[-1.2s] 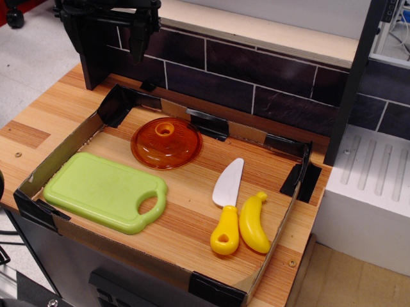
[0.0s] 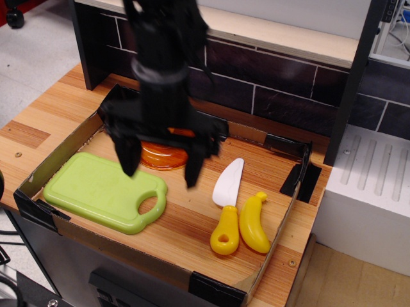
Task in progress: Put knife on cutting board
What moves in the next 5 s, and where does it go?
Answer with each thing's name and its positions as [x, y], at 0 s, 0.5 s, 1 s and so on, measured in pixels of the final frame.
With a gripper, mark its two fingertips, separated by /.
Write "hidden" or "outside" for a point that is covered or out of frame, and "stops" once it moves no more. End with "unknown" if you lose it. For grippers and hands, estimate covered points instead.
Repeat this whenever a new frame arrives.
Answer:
toy knife with yellow handle: [227, 207] [227, 207] [227, 207] [222, 211] [215, 212] [210, 214] [193, 203] [172, 184] [154, 169] [143, 185] [134, 192]
black robot gripper: [129, 175]/[191, 187] [151, 198]/[210, 210] [164, 217]/[222, 229] [176, 225]/[234, 237] [178, 233]/[228, 245] [186, 239]/[221, 249] [171, 229]/[205, 234] [156, 211]/[190, 209] [158, 199]/[186, 184] [151, 212]/[175, 195] [140, 219]/[165, 200]

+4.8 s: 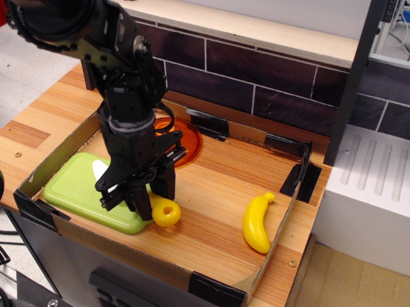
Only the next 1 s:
black robot gripper: [147, 220]/[168, 201] [131, 217]/[160, 198] [98, 195]/[145, 168]

